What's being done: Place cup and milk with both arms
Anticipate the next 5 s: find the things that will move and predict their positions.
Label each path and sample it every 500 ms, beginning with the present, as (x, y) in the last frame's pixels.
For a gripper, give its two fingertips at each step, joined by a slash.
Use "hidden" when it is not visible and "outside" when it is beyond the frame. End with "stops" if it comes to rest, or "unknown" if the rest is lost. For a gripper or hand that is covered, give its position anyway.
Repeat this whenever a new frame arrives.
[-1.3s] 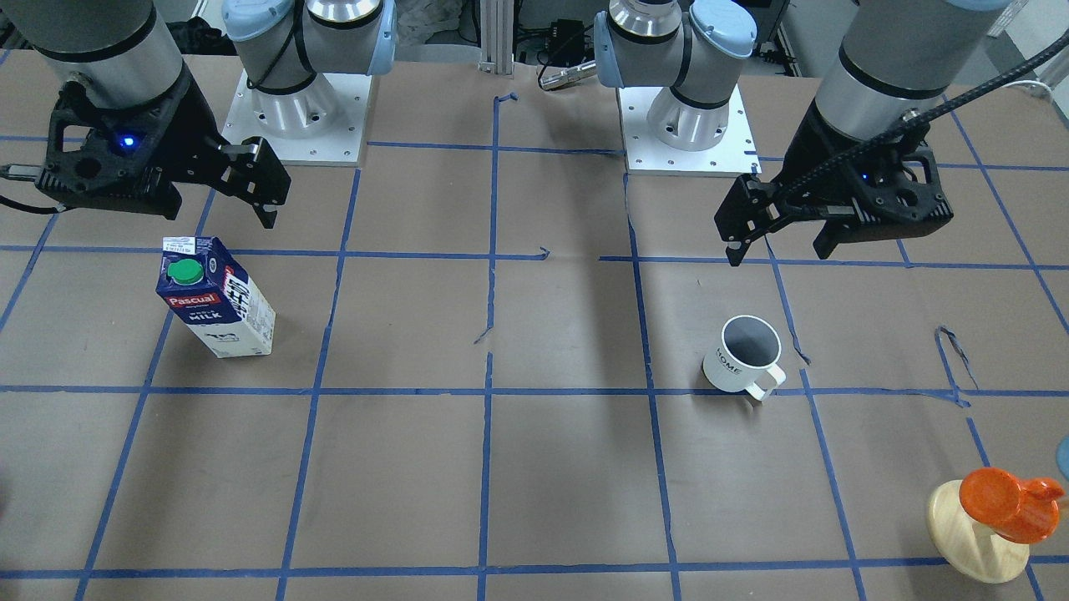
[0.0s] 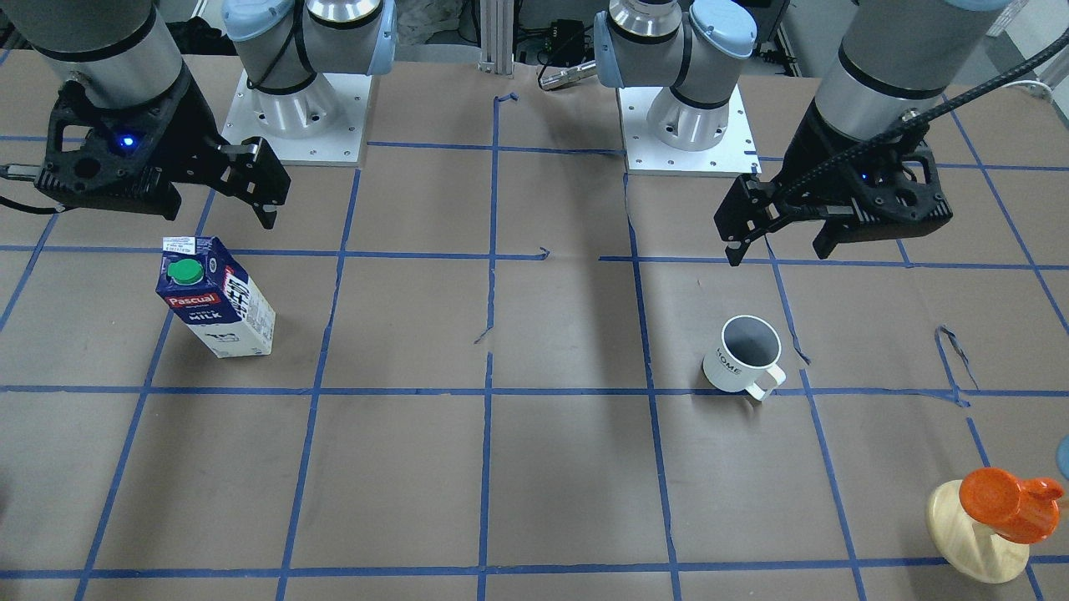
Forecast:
blue and white milk carton: (217, 297) (217, 297) (217, 297) (217, 297) (217, 297) (217, 297) (217, 298) (216, 298) (218, 303) (223, 312) (294, 316)
white mug: (745, 356) (745, 356) (745, 356) (745, 356) (745, 356) (745, 356) (727, 359) (686, 365) (619, 365) (523, 357) (498, 359)
robot's left gripper: (814, 254)/(735, 260) (814, 254)/(735, 260) (813, 255)/(735, 261) (813, 276)/(738, 278) (824, 336)/(761, 331) (804, 357)/(746, 352) (782, 360)/(752, 357) (751, 364)/(748, 364) (624, 364)/(621, 363) (538, 352)/(535, 351) (526, 363)/(517, 362)
robot's right gripper: (268, 221)/(179, 213) (268, 221)/(179, 212) (268, 221)/(179, 212) (267, 224)/(179, 219) (241, 253)/(161, 254) (222, 261)/(149, 264) (232, 260)/(165, 261) (227, 264)/(176, 264) (212, 266)/(175, 266) (220, 272)/(183, 272) (303, 276)/(267, 274)

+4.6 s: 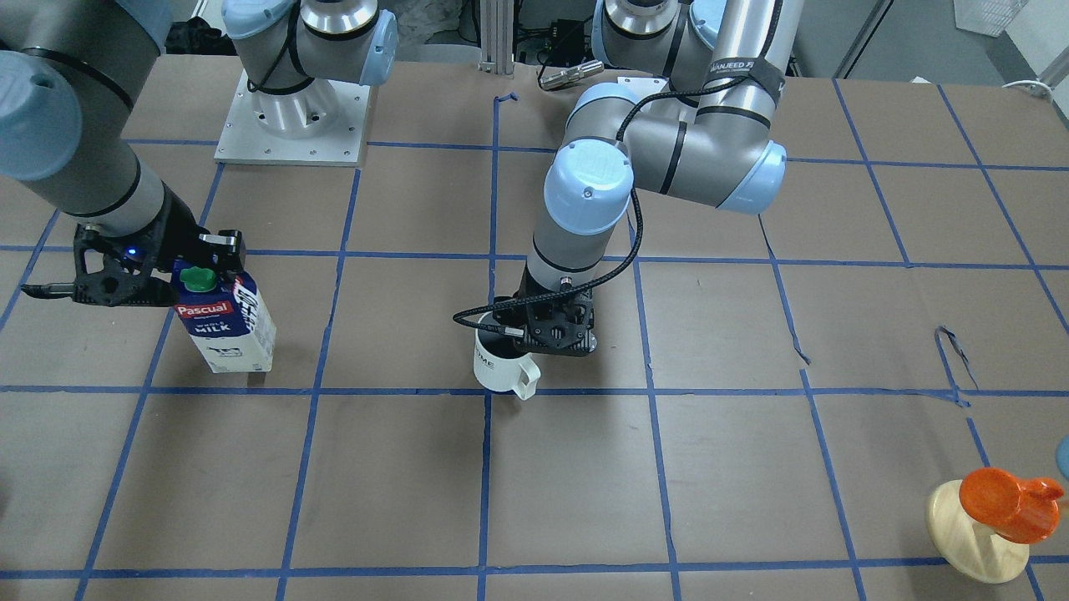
blue and white milk carton: (224, 314) (311, 317) (382, 321) (411, 324) (428, 327) stops
robot's left gripper: (531, 353)/(528, 353) (531, 366)/(513, 364) (595, 368)/(535, 365) (713, 362)/(644, 358) (790, 328)/(710, 325) (813, 311)/(728, 309) (805, 285)/(721, 282) (796, 256)/(713, 253) stops
robot's right gripper: (232, 274)/(195, 273) (320, 276)/(284, 273) (398, 280)/(362, 276) (442, 283)/(407, 280) (444, 287)/(410, 285) (448, 289)/(406, 286) (456, 285)/(388, 279) (423, 250)/(345, 243) (358, 225)/(272, 221) (273, 233)/(182, 230) (266, 230)/(175, 226)

